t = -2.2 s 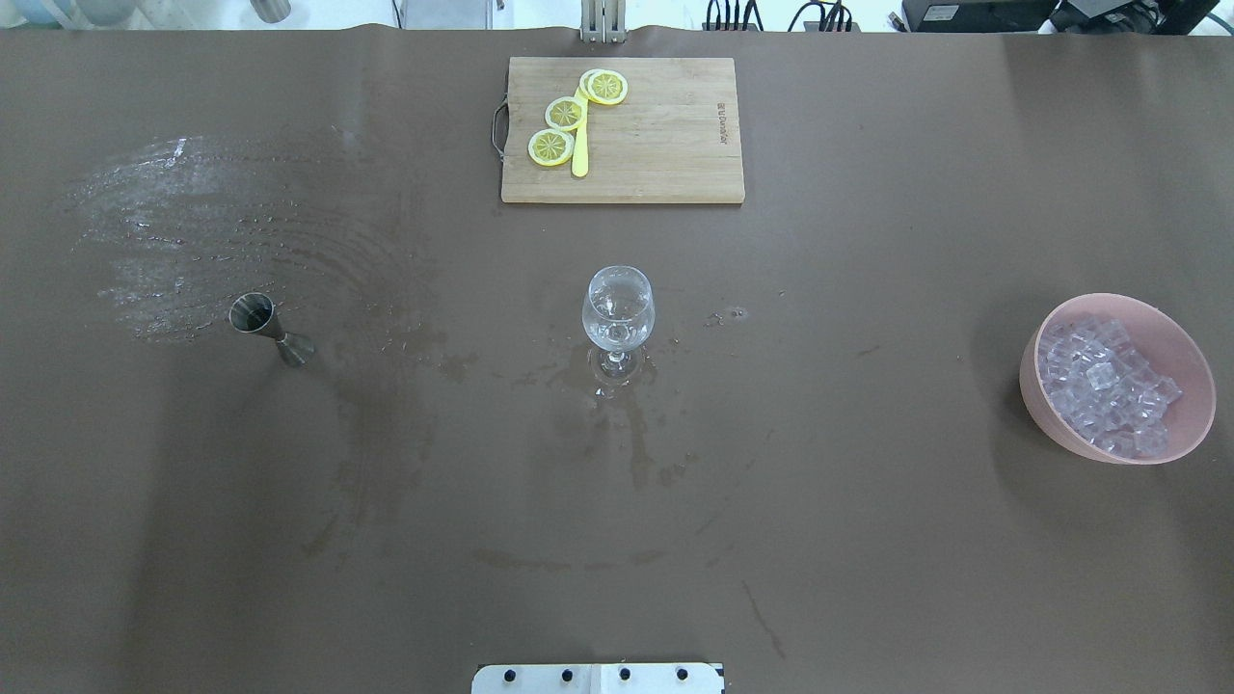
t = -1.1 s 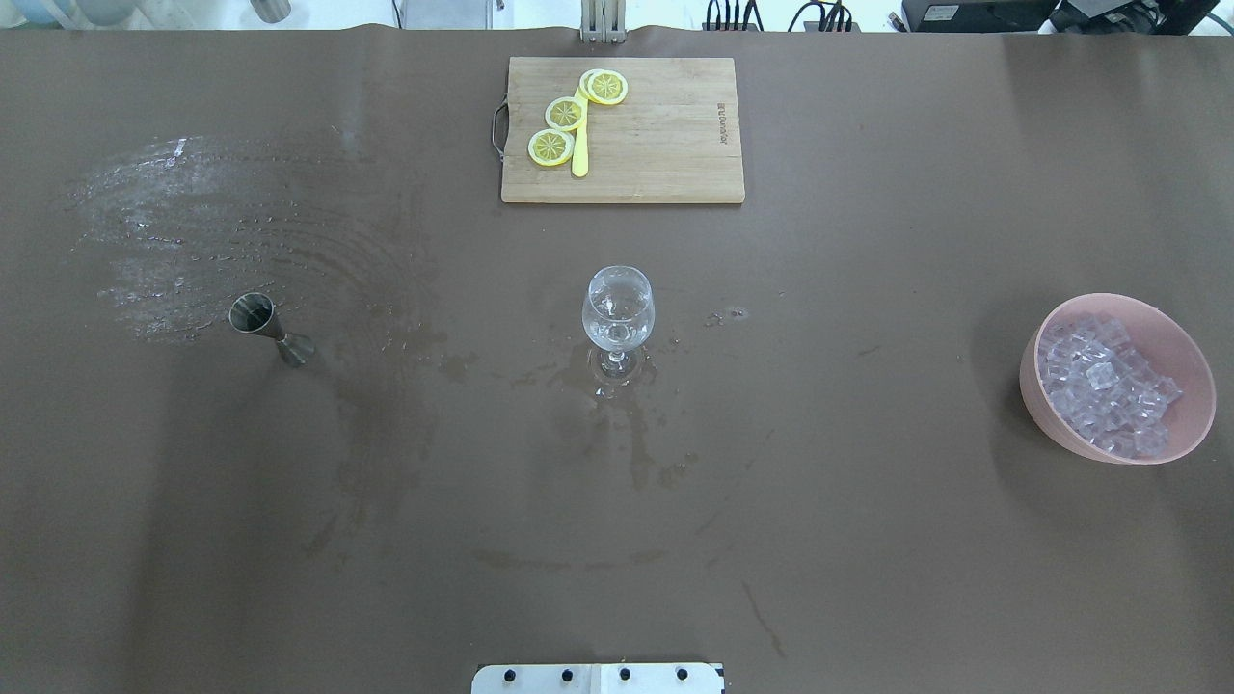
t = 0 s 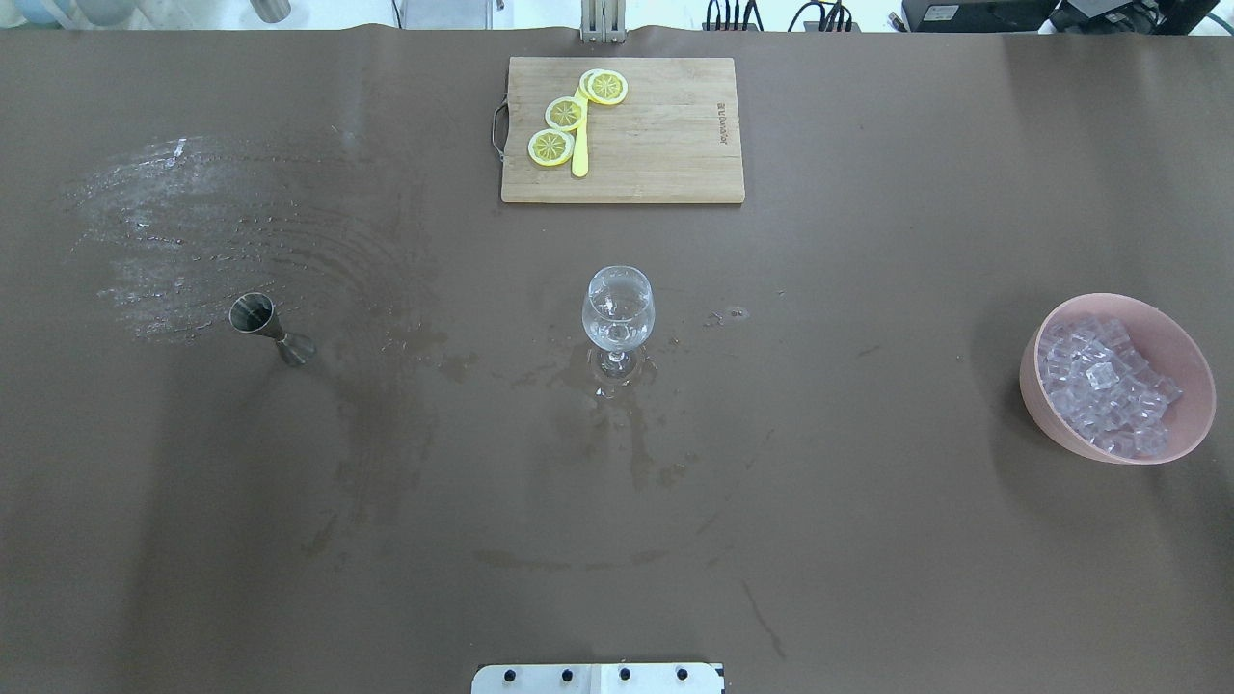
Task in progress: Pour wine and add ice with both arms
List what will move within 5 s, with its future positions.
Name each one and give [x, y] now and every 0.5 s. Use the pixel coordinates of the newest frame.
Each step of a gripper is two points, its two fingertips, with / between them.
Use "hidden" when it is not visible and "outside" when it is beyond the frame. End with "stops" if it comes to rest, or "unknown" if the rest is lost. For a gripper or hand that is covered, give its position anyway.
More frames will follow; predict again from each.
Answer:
robot's left gripper: outside outside outside outside outside outside outside [89, 162]/[157, 180] [102, 225]/[178, 241] [121, 288]/[200, 304] [173, 323]/[253, 337]

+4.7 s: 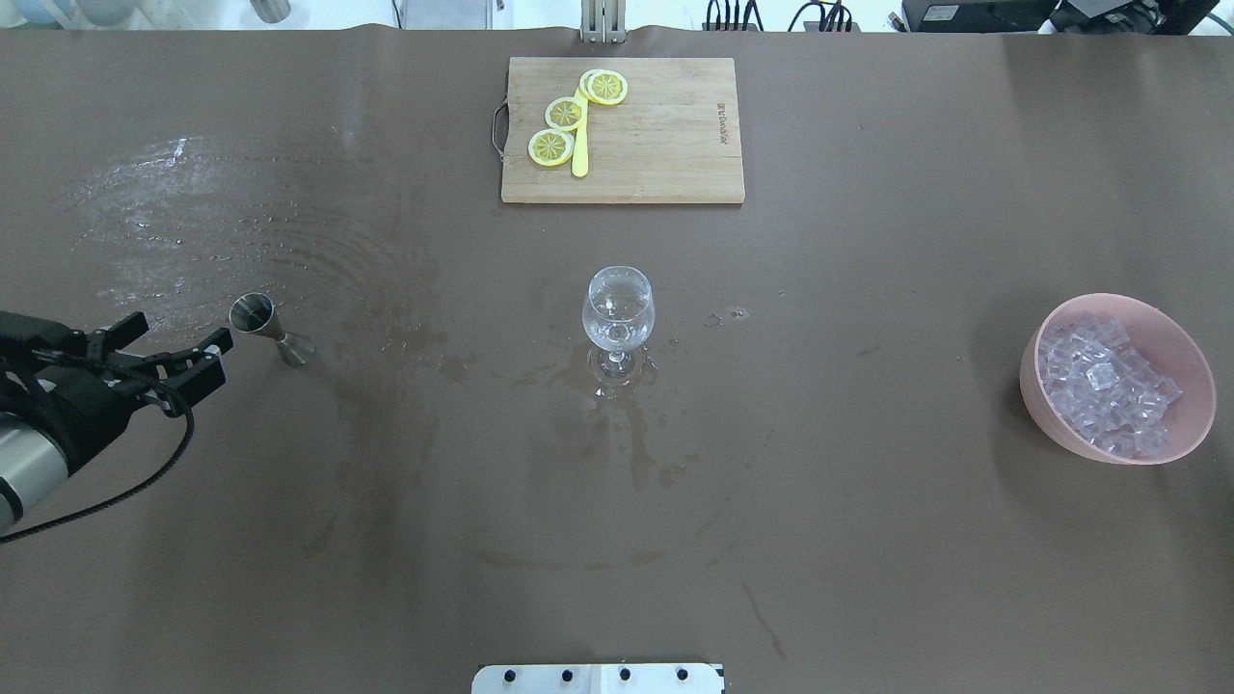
robot's left gripper: [145, 312]/[224, 327] [194, 321]/[272, 333] [224, 319]/[301, 330] [230, 321]/[305, 332] [244, 323]/[317, 334] [247, 317]/[319, 326] [238, 305]/[310, 313] [238, 309]/[308, 317] [252, 311]/[319, 319] [275, 308]/[299, 311] [278, 309]/[294, 310]

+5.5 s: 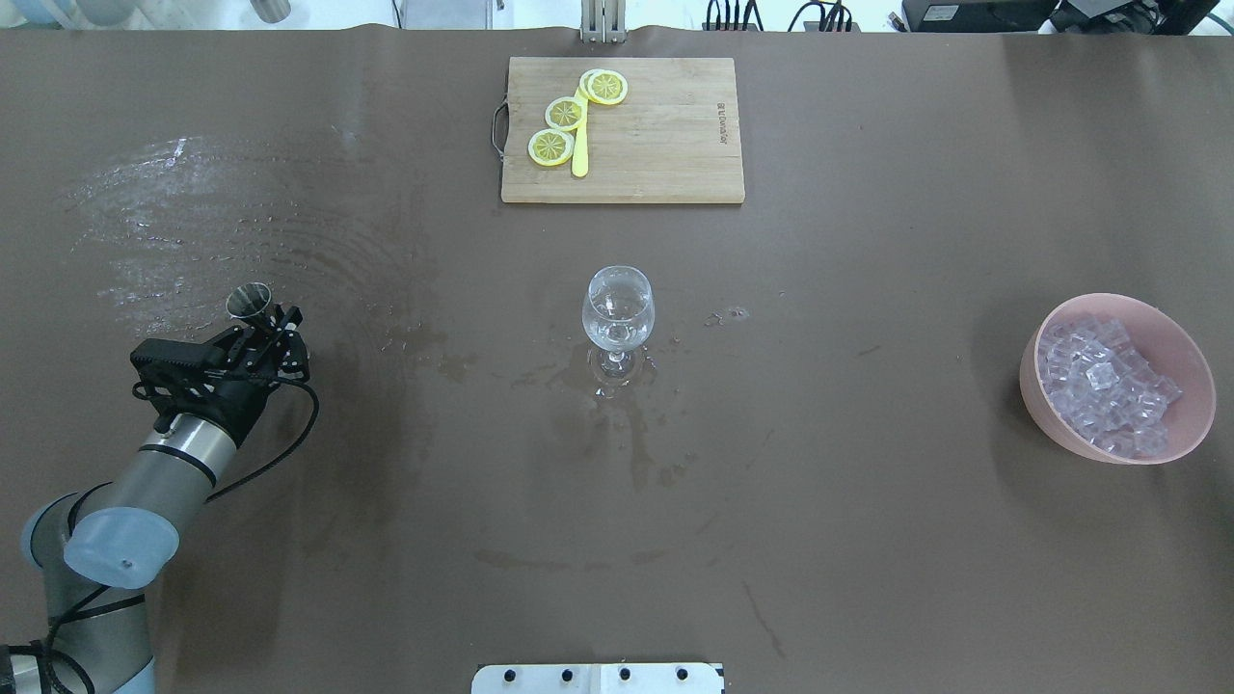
steel jigger: [266, 322] [321, 306] [407, 306] [485, 324] [495, 315] [509, 310] [524, 305] [535, 296] [539, 293] [550, 287] [560, 282]
robot's left gripper: [293, 306]/[307, 308] [328, 291]/[343, 296] [422, 291]/[436, 299] [502, 311]/[515, 323] [517, 311]/[528, 324] [522, 291]/[530, 306] [536, 301]/[542, 317] [541, 298]/[548, 315] [542, 296]/[549, 313] [554, 292]/[562, 308] [554, 287]/[561, 304]

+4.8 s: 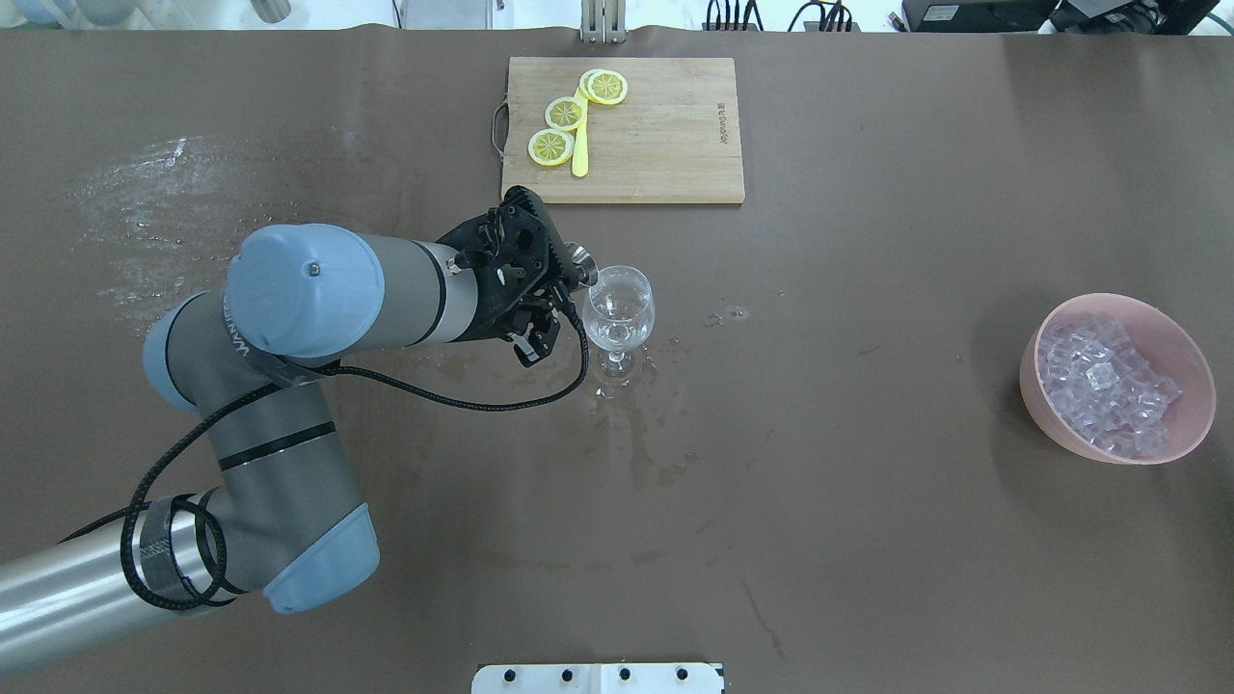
steel jigger: [557, 283] [563, 281] hidden hidden [592, 305] [592, 306] [594, 305] [603, 299] hidden hidden hidden
robot's left gripper: [555, 288]/[562, 305] [552, 285]/[560, 302] [555, 280]/[563, 297] [559, 291]/[567, 308] [559, 300]/[566, 317] [555, 304]/[563, 322] [549, 301]/[556, 319] [546, 293]/[553, 312] [549, 287]/[556, 306] [541, 281]/[547, 300] [533, 267]/[539, 286]

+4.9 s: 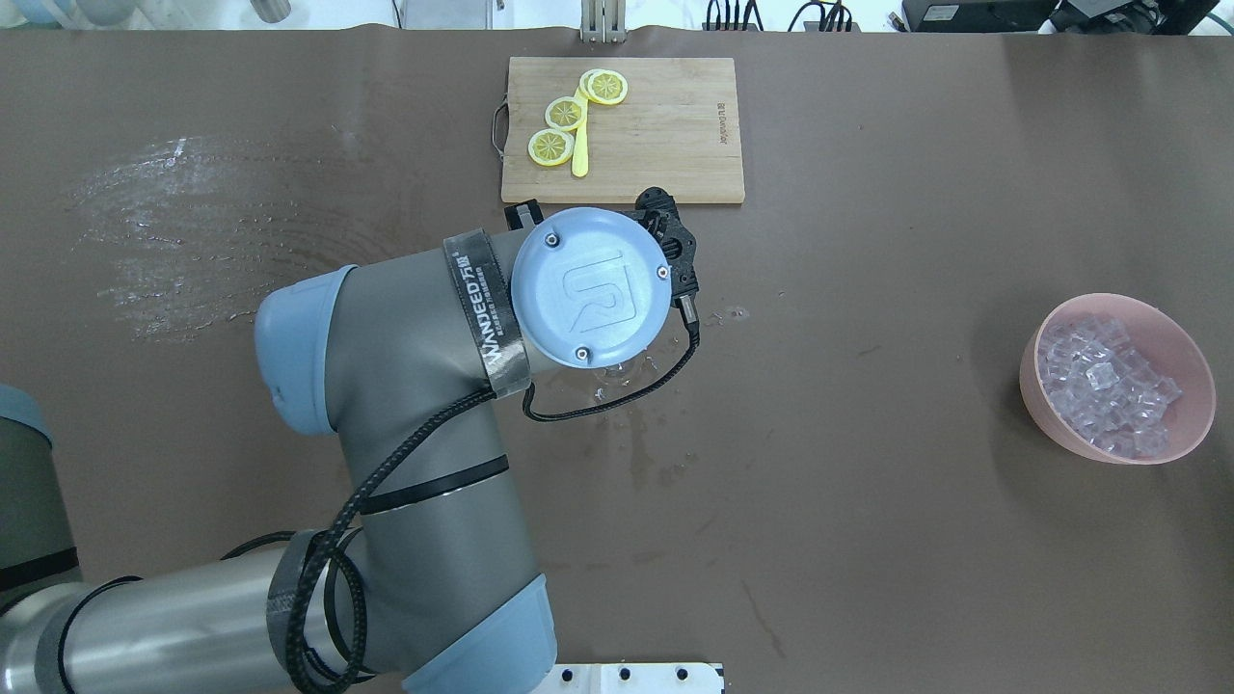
steel jigger: hidden hidden hidden hidden [571, 208] [445, 191] [304, 200] [240, 209] [180, 217] [175, 214] [214, 244]
robot's left gripper: [534, 268]/[540, 287] [530, 261]/[536, 281] [536, 261]/[540, 280] [543, 254]/[548, 274] [522, 222]/[528, 242] [434, 191]/[443, 211] [330, 201]/[340, 217] [269, 219]/[280, 232] [217, 207]/[229, 218] [201, 196]/[214, 204] [250, 232]/[263, 238]

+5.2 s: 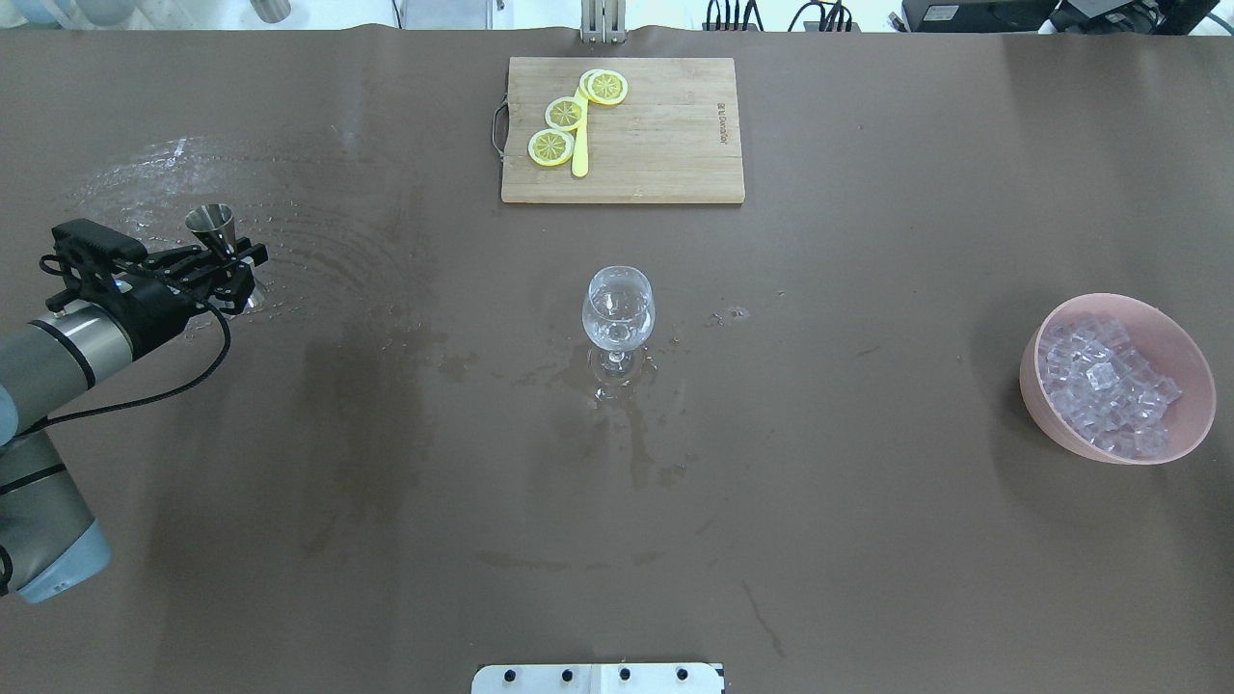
steel jigger: [229, 256] [236, 268] [243, 280] [252, 278] stops
robot's left gripper: [255, 242]/[267, 247] [253, 252]/[266, 257] [259, 269]/[272, 273] [254, 267]/[277, 275] [241, 268]/[287, 284] [229, 267]/[287, 290] [210, 277]/[266, 301] [182, 309]/[234, 337] [182, 339]/[227, 371] [114, 286]/[160, 316] [8, 192]/[66, 231]

